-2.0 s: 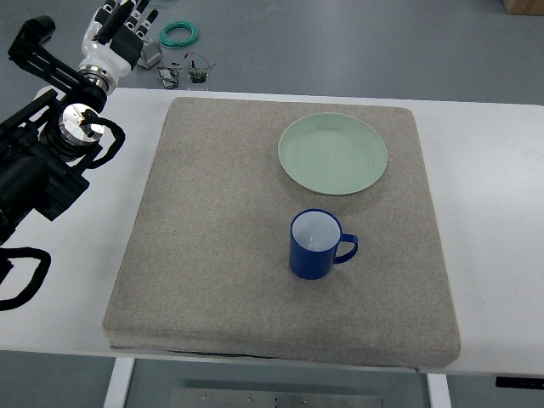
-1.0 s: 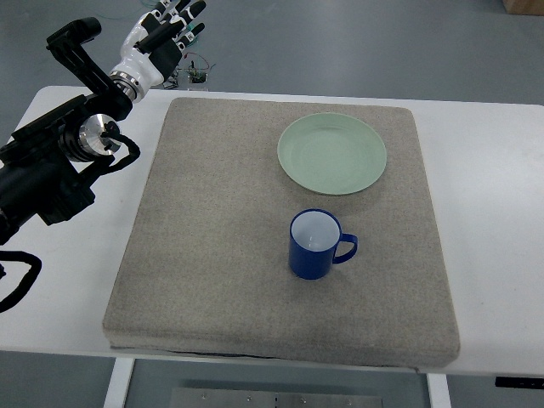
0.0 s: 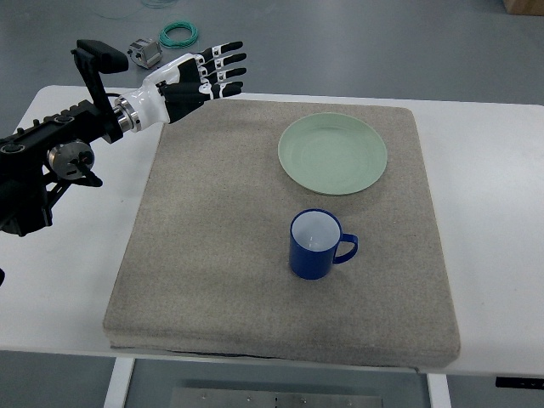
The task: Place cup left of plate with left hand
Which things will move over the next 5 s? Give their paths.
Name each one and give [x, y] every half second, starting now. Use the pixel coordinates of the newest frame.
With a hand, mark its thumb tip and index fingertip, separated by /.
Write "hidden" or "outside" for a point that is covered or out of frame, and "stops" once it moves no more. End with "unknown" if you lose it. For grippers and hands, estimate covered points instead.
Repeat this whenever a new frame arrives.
black and white robot hand: [241, 89]/[242, 43] [245, 147]/[256, 96] [262, 206]/[282, 153] [255, 236]/[280, 182] [265, 250]/[293, 193] [284, 259]/[314, 202] [304, 268]/[336, 211] [309, 268]/[339, 212] [319, 271]/[348, 214] [323, 273]/[355, 214] [326, 274]/[355, 216]

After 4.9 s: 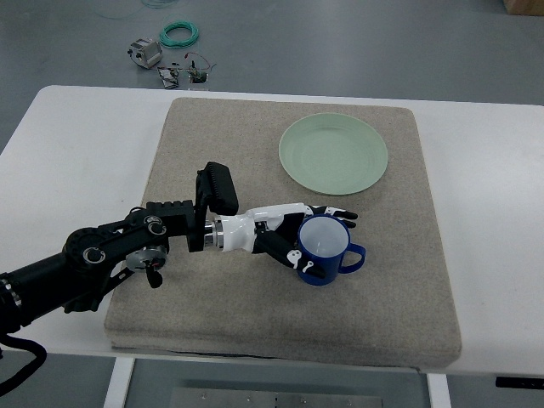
blue mug: [327, 250] [327, 248] [323, 221] [295, 157] [256, 121] [228, 114] [216, 118] [209, 125] [206, 132] stops
black and white robot hand: [326, 275]/[358, 216] [329, 266]/[343, 214] [328, 234]/[327, 188] [304, 167]/[292, 125] [271, 129]/[248, 91] [245, 120]/[217, 85] [233, 125]/[206, 88] [227, 131]/[200, 94] [224, 140]/[196, 102] [221, 136]/[197, 93] [219, 130]/[198, 82]

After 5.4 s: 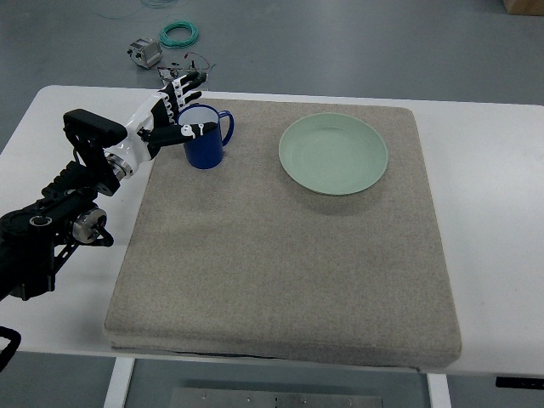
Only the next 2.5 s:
black and white robot hand: [217, 126]/[199, 73] [188, 75]/[160, 32] [169, 16]/[132, 0] [154, 6]/[131, 0] [139, 16]/[132, 0] [140, 16]/[133, 0]

